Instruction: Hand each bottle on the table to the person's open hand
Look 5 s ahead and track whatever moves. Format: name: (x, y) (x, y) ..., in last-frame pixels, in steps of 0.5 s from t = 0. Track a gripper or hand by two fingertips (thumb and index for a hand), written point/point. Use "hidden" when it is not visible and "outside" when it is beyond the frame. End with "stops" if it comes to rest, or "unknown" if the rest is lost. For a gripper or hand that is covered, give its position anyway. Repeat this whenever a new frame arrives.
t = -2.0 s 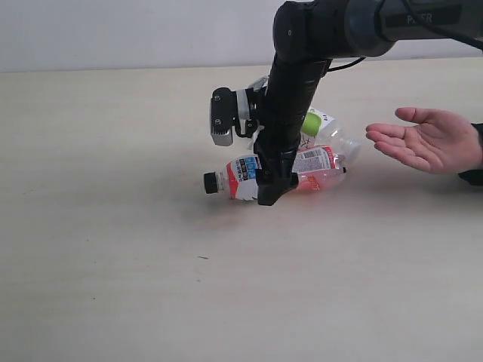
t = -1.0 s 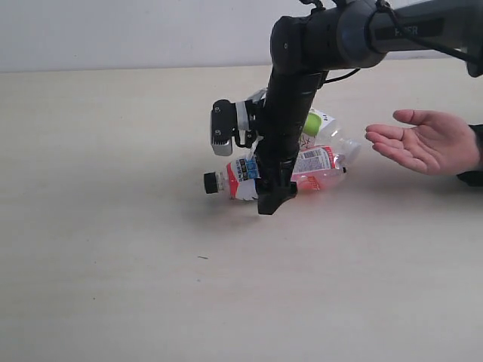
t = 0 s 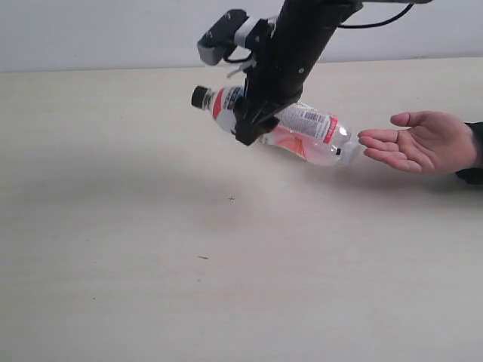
pink bottle with black cap: (277, 125) (342, 132) (408, 139) (444, 143) (437, 140) (432, 133) (429, 131) hidden hidden hidden hidden
person's hand: (392, 119)/(359, 134) (392, 121)/(364, 134) (392, 124)/(369, 134) (392, 124)/(372, 131) (394, 120)/(371, 126) (393, 119)/(372, 126) (393, 121)/(376, 127) outside outside outside outside
robot's right gripper: (242, 143)/(262, 115) (334, 68)/(374, 56) (390, 119)/(433, 115) (395, 128)/(439, 127) (390, 121)/(434, 119) (381, 113)/(435, 110) (377, 98)/(441, 91) (332, 3)/(384, 3) (275, 95)/(323, 79) (277, 94)/(323, 75) (285, 99)/(328, 76)

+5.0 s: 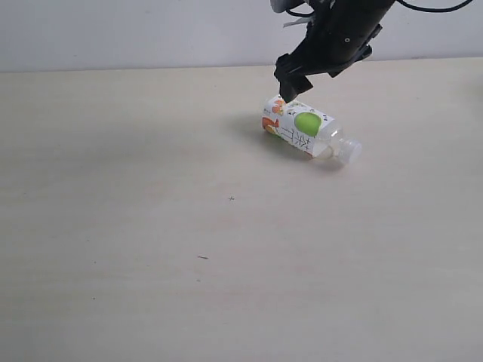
clear bottle with green fruit label: (308, 129) (308, 129) (308, 129) (308, 130) (309, 130) (304, 104) (311, 62) (357, 25) (430, 64) (445, 141) (434, 149)
robot's right gripper: (285, 99)/(328, 76) (288, 115)/(328, 90) (287, 111)/(326, 86) (288, 81)/(326, 55) (284, 137)/(318, 114) (284, 122)/(310, 107) (280, 43)/(314, 31) (310, 24)/(349, 12) (389, 40)/(442, 25) (389, 128)/(438, 118) (382, 144)/(427, 133)

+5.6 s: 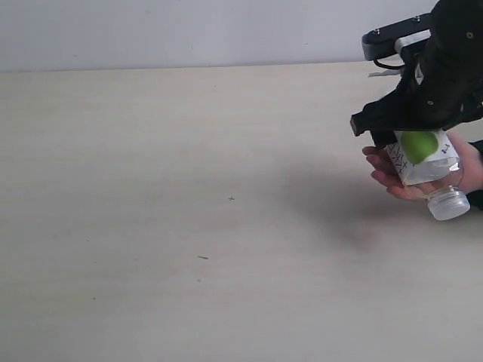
clear bottle with green fruit label: (420, 158) (420, 155) (475, 115) hidden hidden hidden hidden hidden hidden hidden hidden
person's hand: (393, 137)/(363, 151) (393, 139)/(362, 154) (451, 125)/(455, 152) outside outside outside outside outside outside outside outside
robot's right gripper: (376, 144)/(434, 128) (377, 115)/(453, 97) outside outside outside outside outside outside outside outside outside

